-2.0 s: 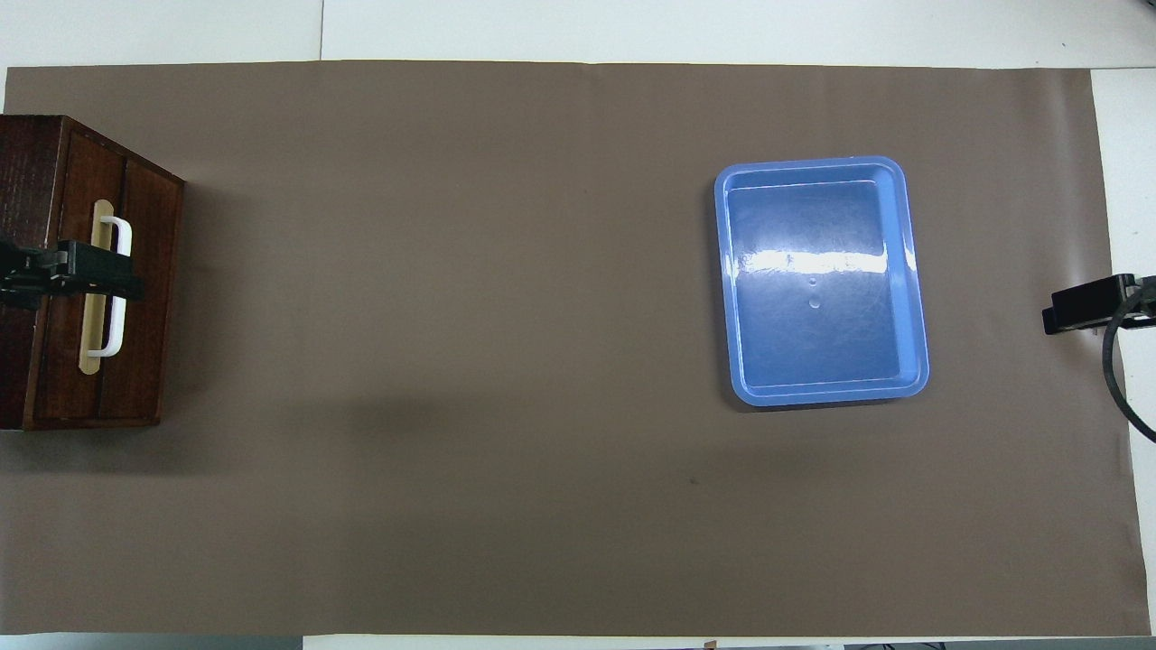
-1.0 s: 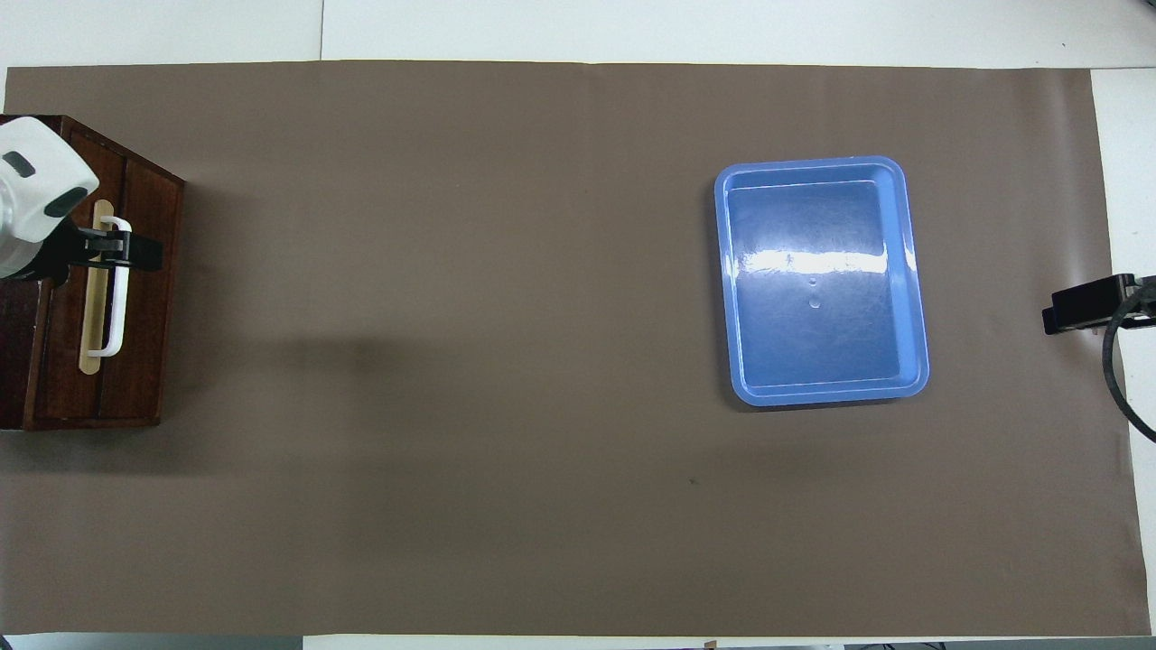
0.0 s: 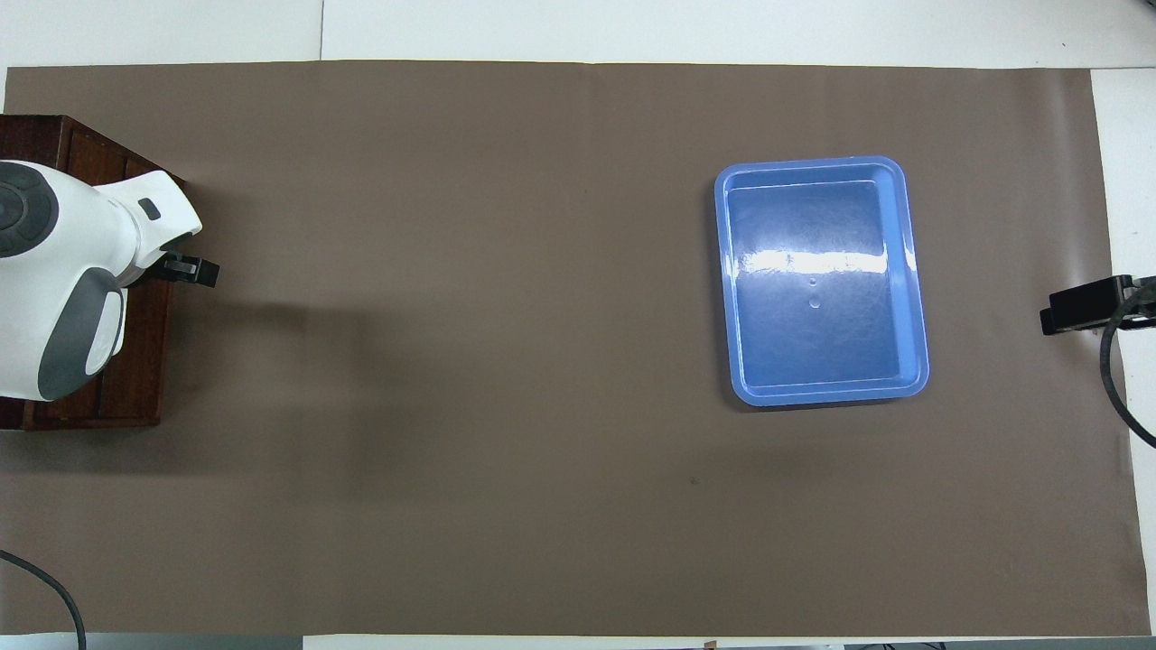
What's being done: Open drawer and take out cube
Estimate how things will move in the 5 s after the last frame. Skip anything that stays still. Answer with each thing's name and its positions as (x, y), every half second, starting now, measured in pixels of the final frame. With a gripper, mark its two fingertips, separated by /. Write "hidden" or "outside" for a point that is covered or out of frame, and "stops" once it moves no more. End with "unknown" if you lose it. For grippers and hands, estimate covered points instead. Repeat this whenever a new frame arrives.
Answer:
wooden drawer with white handle: (83, 282) (111, 281) (131, 280) stops
yellow cube: hidden hidden hidden hidden (148, 276) (148, 276) (148, 276) (148, 276) (155, 260) (243, 216) (415, 256)
robot's left gripper: (198, 271)/(117, 254) (286, 260)/(209, 255) (316, 260)/(241, 259) (322, 246)/(246, 248) (235, 183)/(153, 214) (100, 178)/(69, 252) (106, 219)/(105, 293) (128, 243)/(130, 313) (129, 243)/(131, 285) (224, 196)/(232, 241) (410, 236)/(421, 279)
robot's right gripper: outside/(1052, 321) (1144, 313)/(1039, 326) (1128, 273)/(1051, 338) (1038, 257)/(1008, 353) (974, 261)/(976, 362) (892, 280)/(917, 375) (848, 283)/(868, 374) (761, 278)/(781, 364) (736, 277)/(752, 363) stops

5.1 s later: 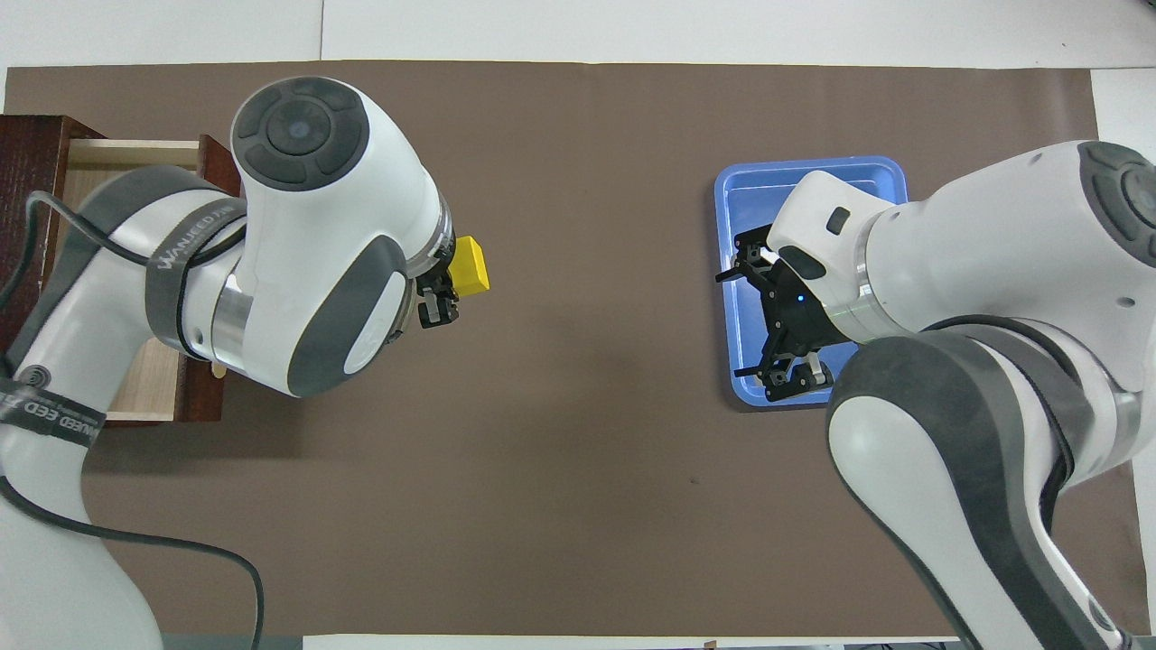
yellow cube: (461, 267) (488, 291) (503, 309) (505, 317) (504, 318) (504, 318) (504, 318) (504, 318) (503, 318) (496, 322) (490, 325)
robot's left gripper: (439, 252)/(448, 296) (464, 276)/(474, 319) (479, 294)/(488, 339) (481, 300)/(489, 345) (480, 301)/(489, 345) (480, 301)/(489, 345) (480, 301)/(489, 346) (480, 302)/(489, 346) (479, 302)/(488, 346) (474, 308)/(482, 353) (473, 309)/(480, 353)
robot's right gripper: (724, 281)/(741, 367) (684, 297)/(700, 384) (626, 303)/(645, 387) (576, 299)/(594, 384) (546, 299)/(561, 383) (530, 279)/(542, 365) (511, 269)/(521, 352) (512, 270)/(522, 352) (512, 276)/(522, 356) (505, 298)/(511, 345) (504, 299)/(509, 346)

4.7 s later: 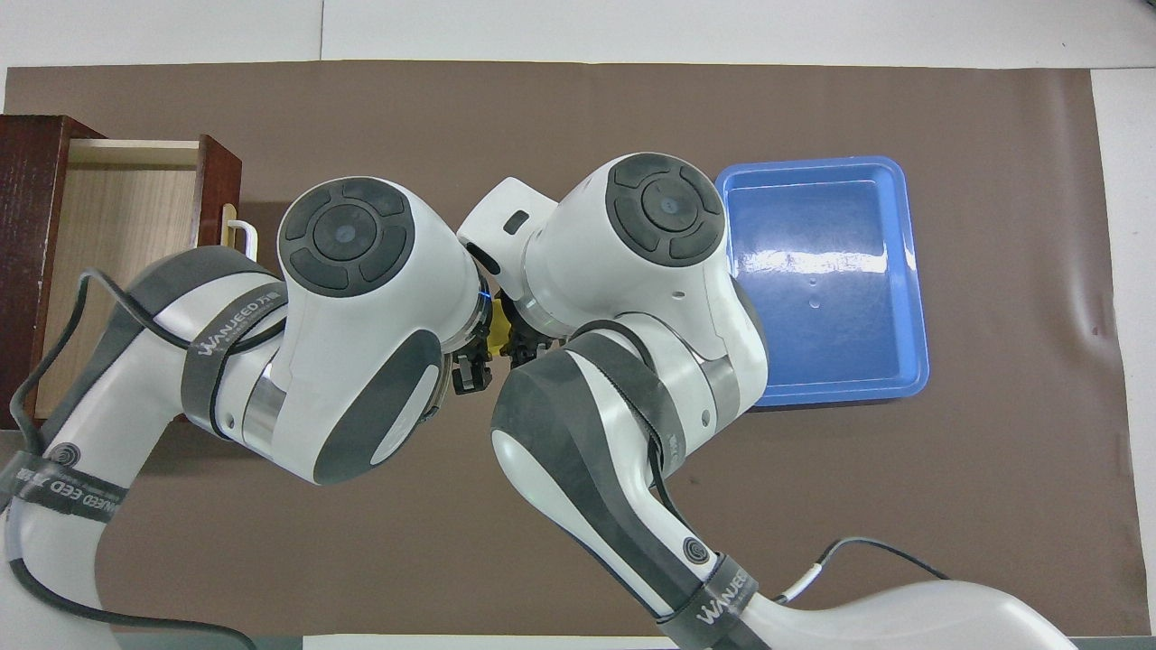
wooden drawer with white handle: (137, 280) (137, 280) (137, 280) (137, 280) (137, 280) (123, 281) (88, 283) stops
yellow cube: (491, 325) (490, 325) (477, 323) (531, 308) (617, 286) (730, 271) (856, 283) (858, 311) (819, 316) (789, 318) (787, 319)
robot's left gripper: (473, 309)/(481, 353) (472, 307)/(480, 353) (429, 265)/(447, 346) (304, 253)/(315, 336) (251, 278)/(248, 354) (191, 274)/(178, 348) (80, 275)/(72, 350) (66, 263)/(43, 340) (129, 256)/(64, 318) (147, 280)/(58, 319) (156, 299)/(63, 323)
robot's right gripper: (504, 299)/(509, 346) (503, 299)/(508, 345) (495, 295)/(499, 343) (540, 284)/(544, 331) (669, 249)/(668, 295) (797, 235)/(798, 278) (876, 260)/(878, 300) (870, 294)/(869, 333) (825, 294)/(825, 333) (799, 296)/(797, 335) (800, 302)/(798, 340)

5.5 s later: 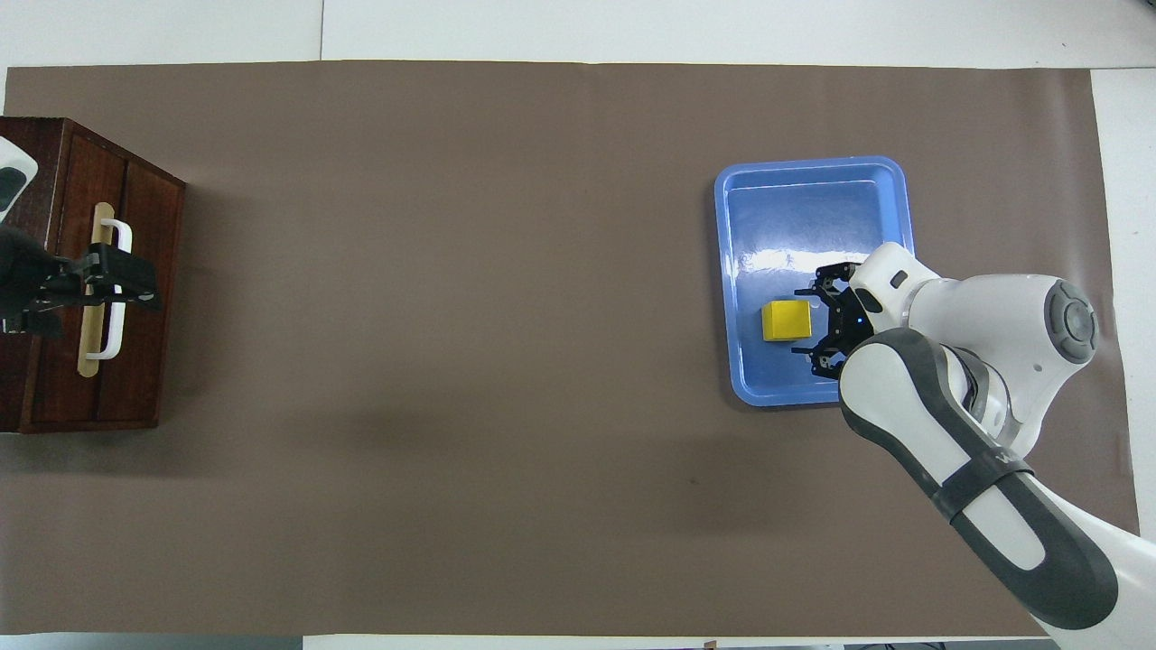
robot's right gripper: (799, 294)/(797, 346) (801, 286)/(798, 350) (799, 262)/(793, 329) (818, 236)/(806, 308) (890, 236)/(850, 307) (1018, 287)/(944, 335) (1105, 319)/(1004, 336) stops

